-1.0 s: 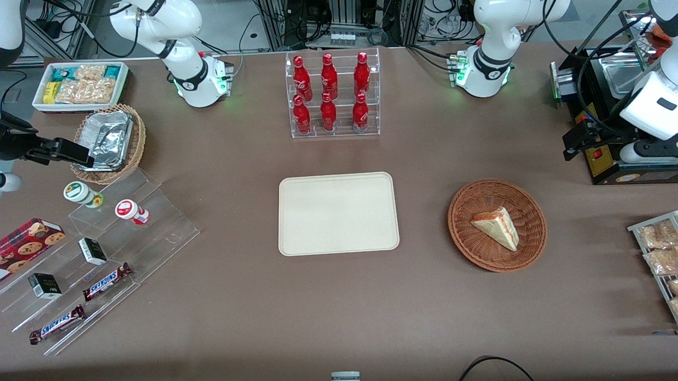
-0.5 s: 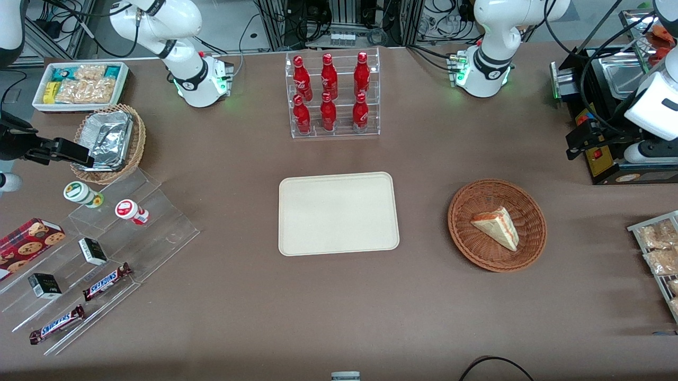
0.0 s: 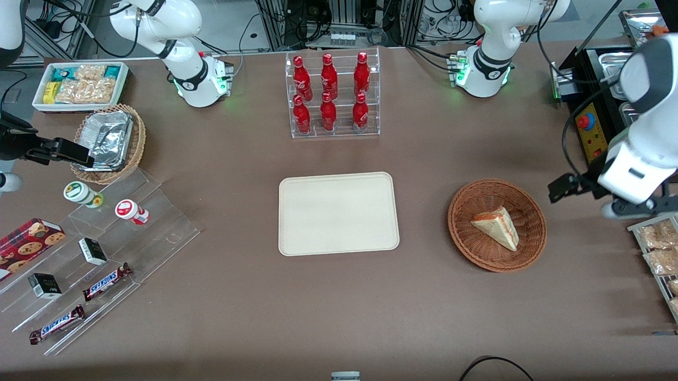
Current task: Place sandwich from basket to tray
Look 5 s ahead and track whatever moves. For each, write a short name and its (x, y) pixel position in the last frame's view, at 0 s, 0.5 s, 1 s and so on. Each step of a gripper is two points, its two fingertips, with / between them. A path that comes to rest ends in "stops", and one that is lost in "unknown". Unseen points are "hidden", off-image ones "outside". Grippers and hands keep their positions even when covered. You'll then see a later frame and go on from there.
triangular sandwich: (497, 228) (497, 228) (497, 228) (497, 228) (497, 228) (497, 228) (497, 228) (497, 229) (494, 230) (485, 230) (431, 226)
gripper: (552, 200)/(592, 196) (528, 222)/(559, 209) (504, 223)/(526, 202) (501, 219)/(522, 198) (500, 224)/(518, 203) (496, 226)/(513, 206) (493, 230)/(509, 209) (493, 228)/(500, 219) (500, 226)/(503, 221) (483, 222)/(487, 219) (424, 211)/(428, 209)

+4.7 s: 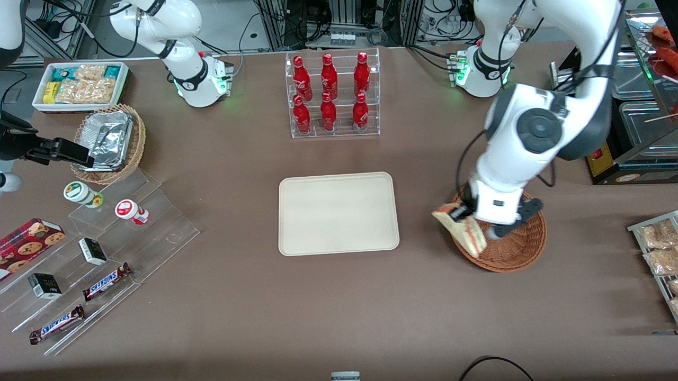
triangular sandwich: (461, 228) (404, 226) (360, 221) (344, 216) (340, 214) (340, 212) stops
gripper: (459, 219)/(463, 216) (392, 206)/(397, 205) (350, 198)/(355, 198) (340, 198)/(344, 198) (338, 198)/(342, 198) (334, 197)/(346, 197) (325, 198)/(355, 196) (376, 184)/(412, 177) (466, 170)/(509, 164) (506, 162)/(551, 159) (550, 154)/(595, 153)

